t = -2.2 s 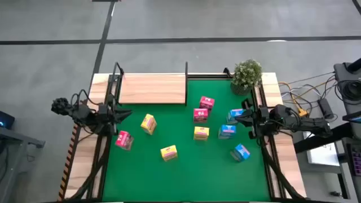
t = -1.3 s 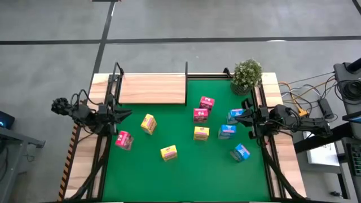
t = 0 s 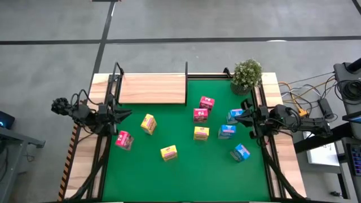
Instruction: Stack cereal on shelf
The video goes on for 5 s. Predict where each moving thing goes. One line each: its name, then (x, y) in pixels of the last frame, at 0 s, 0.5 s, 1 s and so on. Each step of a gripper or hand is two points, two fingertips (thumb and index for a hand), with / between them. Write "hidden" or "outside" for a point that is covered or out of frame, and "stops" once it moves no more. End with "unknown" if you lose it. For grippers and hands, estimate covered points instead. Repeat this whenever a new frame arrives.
robot's left gripper: (133, 111)/(133, 112) (132, 109)/(132, 110) (126, 102)/(125, 103) (138, 103)/(138, 104) (136, 120)/(137, 120) (140, 120)/(146, 121) (143, 118)/(151, 121) (143, 118)/(151, 121) (144, 119)/(151, 122) (146, 118)/(151, 121) (163, 103)/(165, 109)
robot's right gripper: (231, 120)/(231, 120) (231, 119)/(231, 119) (236, 106)/(236, 106) (237, 95)/(237, 95) (230, 94)/(230, 94) (227, 93)/(227, 93) (226, 94)/(226, 94) stops

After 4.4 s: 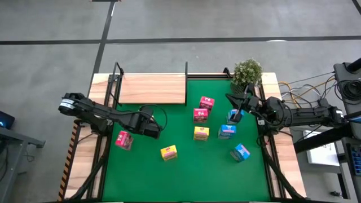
human hand: outside outside outside outside (120, 198)/(117, 188) (119, 196)/(117, 185) (119, 195)/(117, 182) (119, 194)/(118, 180) (119, 194)/(118, 180) (118, 195)/(116, 181) outside
robot's left gripper: (145, 119)/(151, 122) (160, 108)/(164, 113) (157, 81)/(157, 87) (152, 67)/(152, 72) (152, 66)/(153, 71) (151, 68)/(151, 73) (150, 67)/(150, 73) (149, 67)/(149, 72) (149, 66)/(149, 73) (147, 64)/(149, 72) (153, 87)/(157, 93)

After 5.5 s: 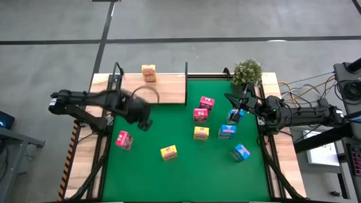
pink cereal box: (124, 140) (124, 140) (124, 140) (124, 141) (129, 139) (147, 128) (160, 102) (169, 78) (172, 74) stops
human hand: outside outside outside outside outside outside outside outside (153, 202)/(150, 191) (153, 196)/(148, 184) (151, 193)/(146, 181)
robot's left gripper: (136, 121)/(143, 125) (121, 135)/(129, 139) (117, 135)/(125, 138) (120, 137)/(127, 140) (122, 137)/(128, 140) (144, 121)/(148, 126) (159, 94)/(159, 102) (165, 72)/(166, 78) (170, 68)/(170, 74) stops

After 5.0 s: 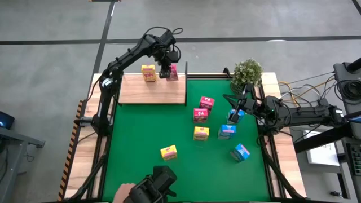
robot's left gripper: (170, 67)/(170, 72) (171, 67)/(171, 72) (170, 68)/(170, 73) (170, 69)/(170, 74) (170, 68)/(170, 73) (170, 67)/(170, 74) (170, 63)/(171, 70) (176, 94)/(177, 102) (177, 126)/(177, 135) (169, 141)/(171, 151) (168, 142)/(171, 153)

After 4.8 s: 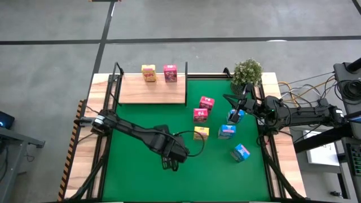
yellow cereal box: hidden hidden hidden hidden hidden (168, 150) (163, 137) (158, 123) (155, 109) (152, 93) (151, 87)
robot's left gripper: (167, 142)/(169, 152) (166, 142)/(170, 153) (167, 145)/(171, 155) (168, 147)/(171, 155) (168, 147)/(171, 155) (168, 148)/(170, 154) (166, 144)/(167, 151) (158, 122)/(158, 129) (154, 98)/(154, 104) (150, 83)/(150, 89) (150, 82)/(150, 88)

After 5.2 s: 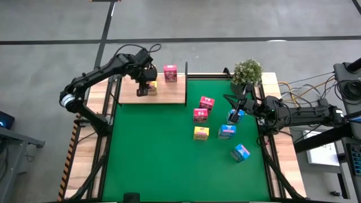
robot's left gripper: (150, 82)/(150, 88) (150, 80)/(150, 86) (149, 80)/(149, 85) (149, 79)/(149, 84) (149, 78)/(149, 84) (147, 76)/(148, 82) (152, 80)/(153, 86) (151, 89)/(152, 94) (147, 92)/(147, 92) (147, 89)/(147, 89) (146, 88)/(146, 88)

